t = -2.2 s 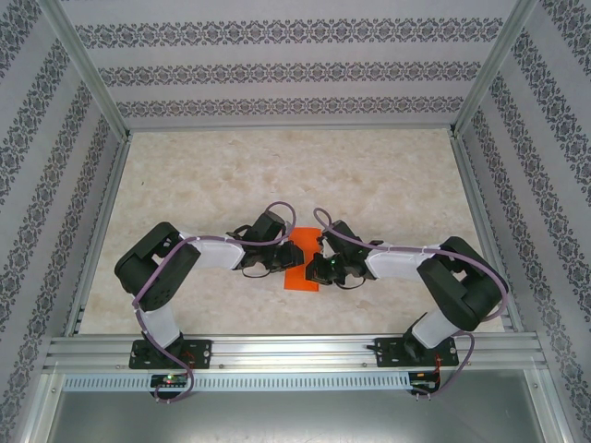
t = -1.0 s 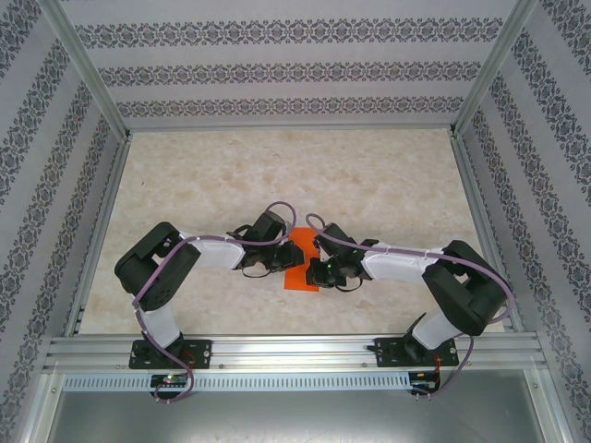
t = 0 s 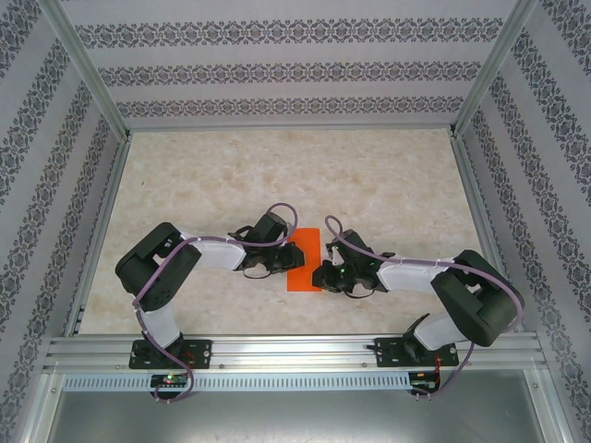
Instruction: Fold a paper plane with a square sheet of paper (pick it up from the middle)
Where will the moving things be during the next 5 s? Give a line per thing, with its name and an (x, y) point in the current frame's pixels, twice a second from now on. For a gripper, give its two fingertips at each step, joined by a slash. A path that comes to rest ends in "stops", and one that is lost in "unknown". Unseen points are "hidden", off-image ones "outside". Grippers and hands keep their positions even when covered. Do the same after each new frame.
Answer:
robot's left gripper: (299, 265)/(303, 264) (299, 265)/(303, 264) (299, 265)/(303, 264) (299, 264)/(305, 262) (304, 255)/(305, 255) (302, 264)/(303, 264) (297, 260)/(299, 260) (286, 252)/(289, 251) (288, 241)/(292, 240) (294, 263)/(297, 262) (293, 263)/(295, 262)
robot's right gripper: (312, 285)/(315, 286) (321, 291)/(325, 292) (311, 271)/(313, 272) (309, 283)/(311, 284) (307, 282)/(308, 282) (307, 282)/(308, 282) (309, 282)/(309, 282) (310, 281)/(310, 281) (307, 281)/(307, 281) (309, 280)/(309, 280) (296, 267)/(296, 267)

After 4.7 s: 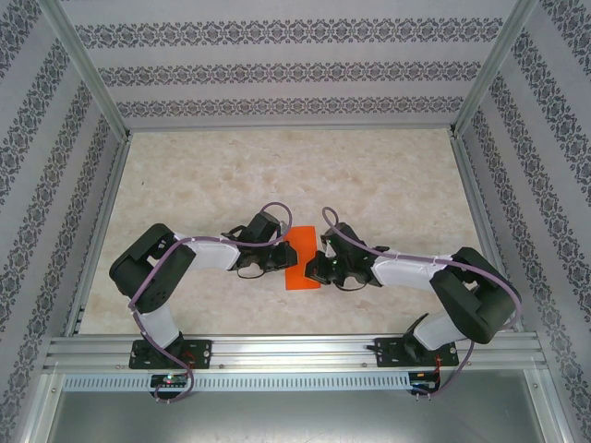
orange sheet of paper: (301, 258) (301, 257) (300, 256) (300, 256) (300, 256) (300, 256) (300, 256) (299, 256) (302, 253) (320, 240) (337, 227)
robot's left gripper: (293, 263)/(296, 262) (292, 262)/(295, 262) (293, 262)/(295, 261) (293, 262)/(295, 261) (292, 262)/(295, 261) (292, 262)/(293, 261) (293, 262)/(294, 261) (291, 261)/(295, 260) (289, 262)/(293, 261) (288, 260)/(295, 259) (266, 234)/(278, 232)
robot's right gripper: (305, 276)/(305, 276) (295, 267)/(296, 267) (304, 272)/(304, 272) (299, 269)/(299, 269) (297, 271)/(298, 271) (306, 280)/(306, 281) (315, 276)/(321, 280) (314, 265)/(321, 270) (307, 263)/(314, 268) (305, 266)/(309, 268) (314, 247)/(315, 248)

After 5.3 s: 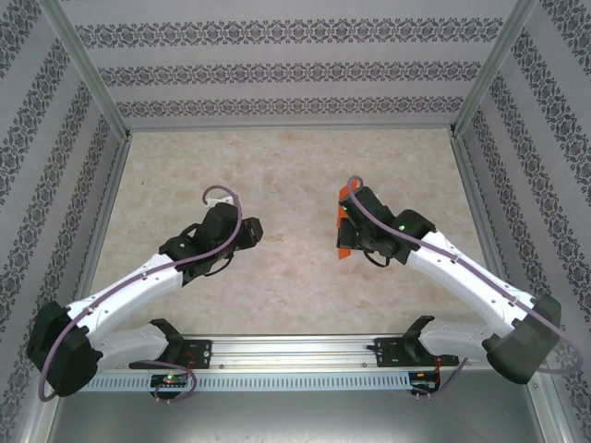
orange sheet of paper: (348, 220) (317, 252) (298, 253) (298, 253) (298, 253) (298, 253) (296, 255) (295, 255) (293, 254) (293, 251) (293, 248)
robot's left gripper: (244, 230)/(257, 227) (209, 236)/(222, 229) (212, 238)/(225, 232) (279, 244)/(287, 243) (289, 248)/(294, 248) (288, 251)/(293, 250) (287, 254)/(291, 253) (286, 254)/(291, 253) (279, 254)/(288, 253) (284, 271)/(300, 279) (292, 276)/(309, 293)
robot's right gripper: (346, 234)/(346, 234) (317, 257)/(318, 257) (281, 256)/(295, 257) (319, 252)/(330, 259) (308, 255)/(318, 262) (305, 256)/(314, 262) (302, 257)/(312, 263) (303, 256)/(309, 261) (305, 257)/(305, 258) stops

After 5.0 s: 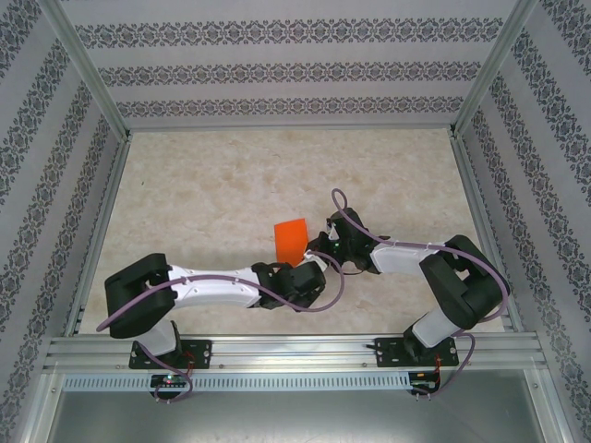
robot's left gripper: (291, 277)/(308, 293) (293, 274)/(298, 278) (296, 274)/(296, 275) (297, 274)/(298, 274) (294, 274)/(294, 274) (287, 276)/(287, 276) (285, 273)/(286, 273) (283, 269)/(283, 269) (280, 267)/(280, 267) stops
robot's right gripper: (304, 255)/(304, 255) (305, 256)/(306, 257) (305, 258)/(307, 259) (306, 257)/(310, 260) (313, 251)/(319, 255) (296, 238)/(298, 239) (298, 246)/(300, 247) stops

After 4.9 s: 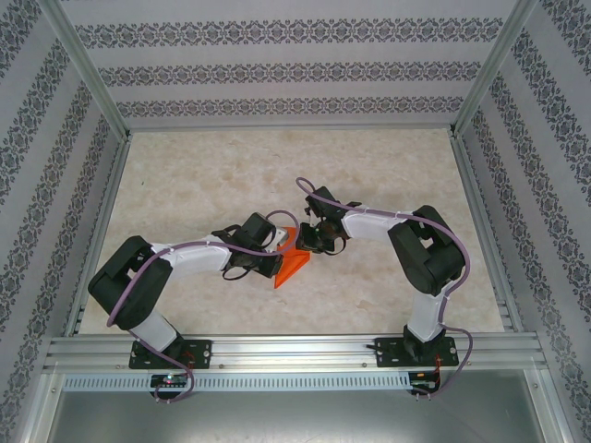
robot's right gripper: (298, 249)/(302, 250) (298, 249)/(302, 250) (297, 236)/(301, 237) (289, 254)/(290, 254) (292, 262)/(293, 262) (293, 263)/(295, 264) (300, 258)/(301, 258) (303, 248)/(305, 248) (305, 254)/(307, 255) (291, 255)/(293, 256) (294, 262)/(295, 262)

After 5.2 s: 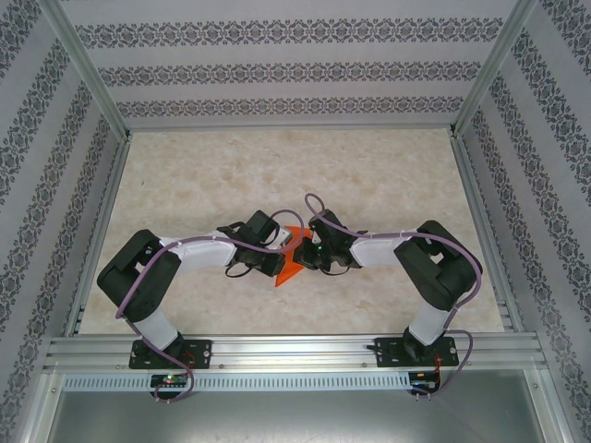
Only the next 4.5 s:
robot's left gripper: (279, 267)/(280, 268) (274, 255)/(280, 257) (291, 268)/(293, 268) (289, 275)/(292, 275) (287, 277)/(290, 277) (283, 280)/(285, 280) (275, 286)/(277, 286) (267, 274)/(271, 274) (282, 274)/(285, 274) (282, 275)/(284, 275)

